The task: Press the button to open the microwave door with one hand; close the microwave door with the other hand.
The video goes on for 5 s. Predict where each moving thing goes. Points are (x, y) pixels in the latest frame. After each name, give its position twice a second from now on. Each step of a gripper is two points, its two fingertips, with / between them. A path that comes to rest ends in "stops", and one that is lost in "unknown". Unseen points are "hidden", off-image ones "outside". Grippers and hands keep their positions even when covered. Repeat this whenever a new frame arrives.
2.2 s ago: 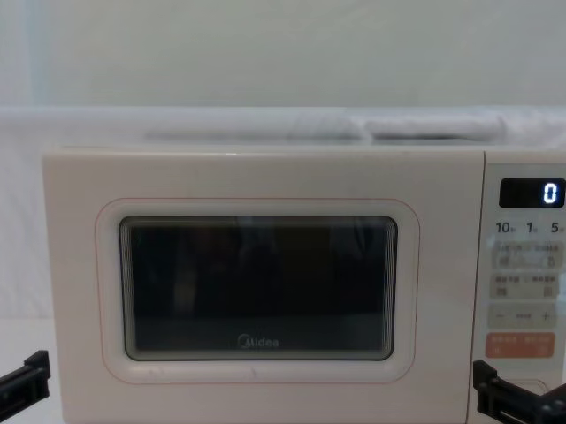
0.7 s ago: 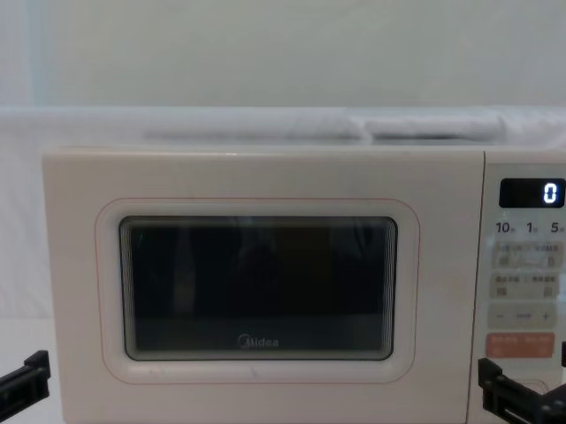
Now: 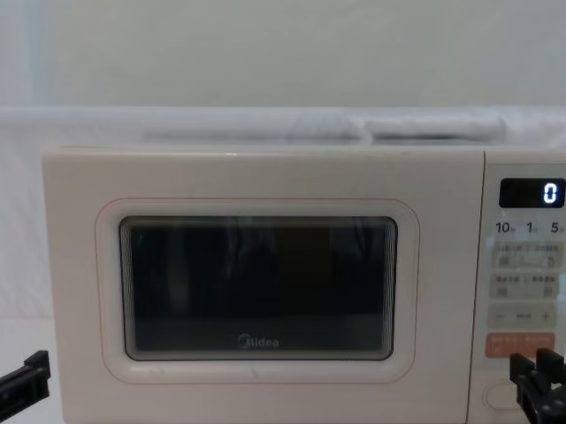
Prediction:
right gripper: (516, 365)/(542, 360) (528, 365)/(537, 363) (535, 367)/(544, 365) (542, 391)/(551, 390) (526, 399)/(535, 397) (515, 401)/(524, 399) (515, 404)/(524, 402) (513, 405)/(522, 403) (515, 402)/(523, 400) (515, 399)/(524, 397) (513, 396)/(522, 394)

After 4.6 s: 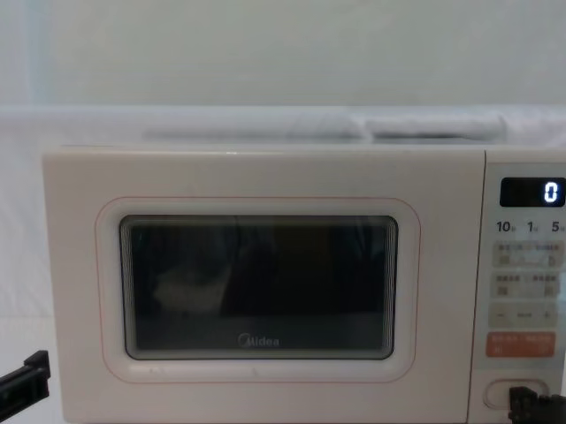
cream microwave door: (264, 287) (265, 290) (267, 292) (269, 295) (223, 318) (37, 314) stops
right gripper: (515, 398)/(524, 397) (513, 396)/(522, 394) (511, 393)/(520, 391) (509, 390)/(518, 389) (513, 392)/(522, 390) (540, 415)/(549, 413) outside outside outside outside outside

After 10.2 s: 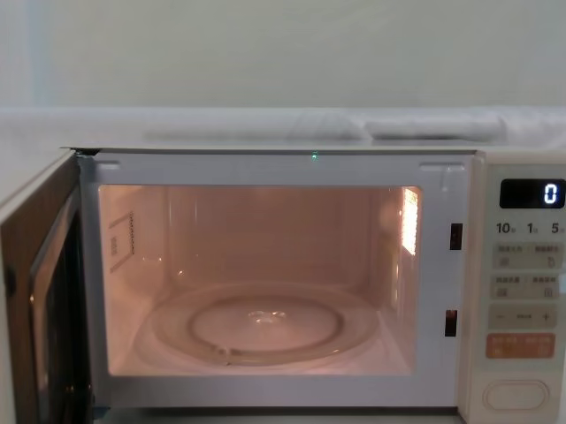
cream microwave door: (41, 314) (162, 322) (241, 318) (246, 316) (257, 313) (267, 308) (271, 302) (272, 297) (270, 292) stops
left gripper: outside (50, 218)/(57, 223) (85, 231)/(92, 235) (153, 234)/(160, 238) (201, 217)/(208, 221) (220, 200)/(227, 202) (242, 185)/(249, 188) (251, 191)/(258, 193) (253, 191)/(260, 193) (248, 193)/(255, 194) (251, 186)/(258, 188)

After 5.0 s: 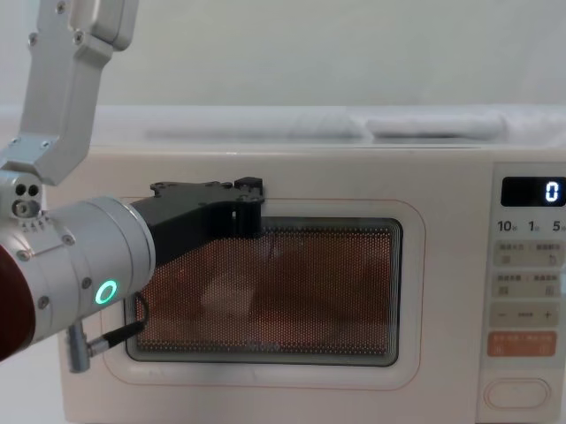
left gripper: (251, 186)/(258, 188) (253, 188)/(260, 190) (255, 190)/(262, 192) (249, 187)/(256, 189) (216, 177)/(226, 179) (156, 196)/(180, 200) (52, 261)/(111, 267) (0, 347)/(56, 351) (0, 376)/(51, 380) stops

